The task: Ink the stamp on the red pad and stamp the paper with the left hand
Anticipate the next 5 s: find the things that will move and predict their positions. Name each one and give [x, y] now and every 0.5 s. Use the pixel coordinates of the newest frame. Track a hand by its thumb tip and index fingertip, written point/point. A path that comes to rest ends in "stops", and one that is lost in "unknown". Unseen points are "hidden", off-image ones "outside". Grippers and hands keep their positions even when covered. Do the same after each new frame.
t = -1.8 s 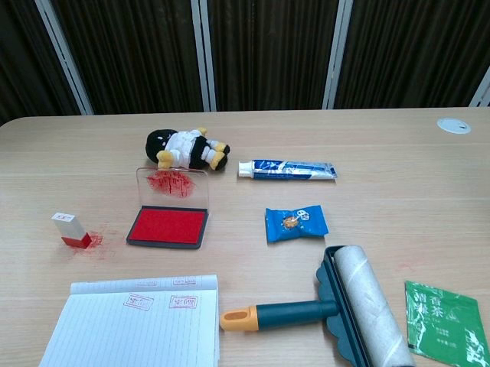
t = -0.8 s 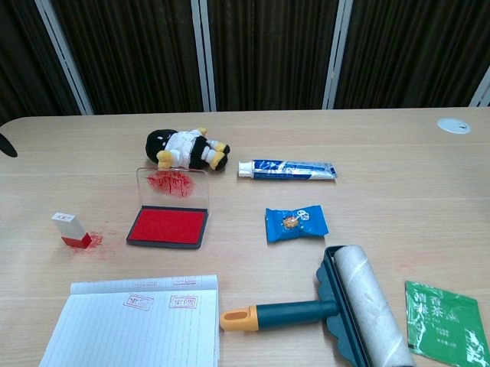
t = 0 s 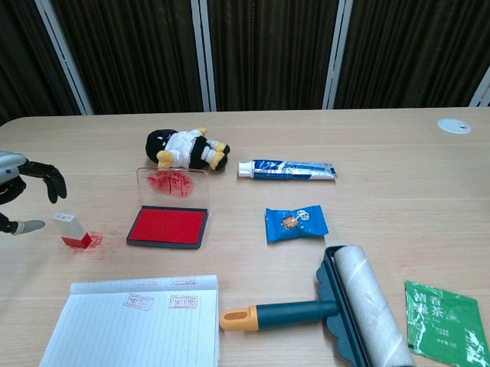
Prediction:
white stamp with red base: [72, 231] [72, 231] [72, 231] [72, 231] [72, 231] [84, 201] [134, 188] [140, 200] [145, 209] stops
left robot hand: [44, 223]/[64, 196] [53, 225]/[69, 205] [61, 226]/[71, 212] [66, 226]/[68, 216] [68, 226]/[67, 218] [78, 196]/[76, 187] [131, 181]/[129, 173] [138, 194]/[137, 185] [145, 204]/[144, 196] [148, 208]/[146, 198] [147, 211]/[145, 200]

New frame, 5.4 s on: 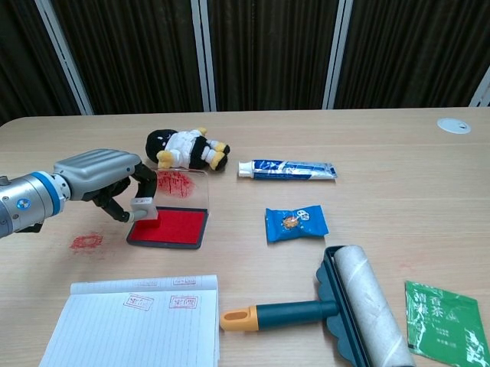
white stamp with red base: [145, 213] [144, 190] [100, 233] [76, 274] [83, 289] [90, 295] [92, 297] [92, 298] [91, 293] [80, 257] [61, 221]
left robot hand: [146, 213]/[145, 201] [143, 189]/[141, 176] [97, 233]/[96, 218] [73, 275]/[71, 259] [81, 290]/[80, 274] [87, 296]/[87, 280] [92, 301]/[92, 284] [94, 303]/[93, 285] [94, 299]/[92, 282] [83, 262]/[83, 244] [65, 224]/[63, 208]

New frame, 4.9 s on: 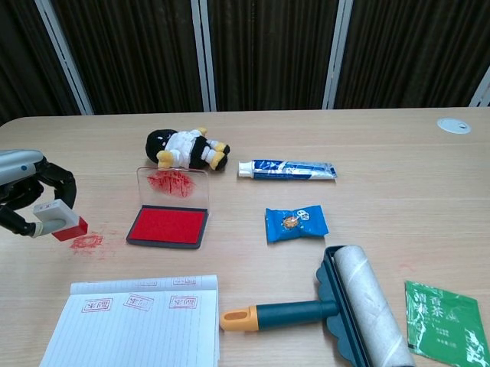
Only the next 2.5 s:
white stamp with red base: [60, 220] [64, 229] [70, 235] stops
left robot hand: [65, 222]/[63, 206] [68, 231]/[66, 217] [71, 238]/[73, 224] [70, 246]/[81, 224] [60, 247]/[83, 208] outside

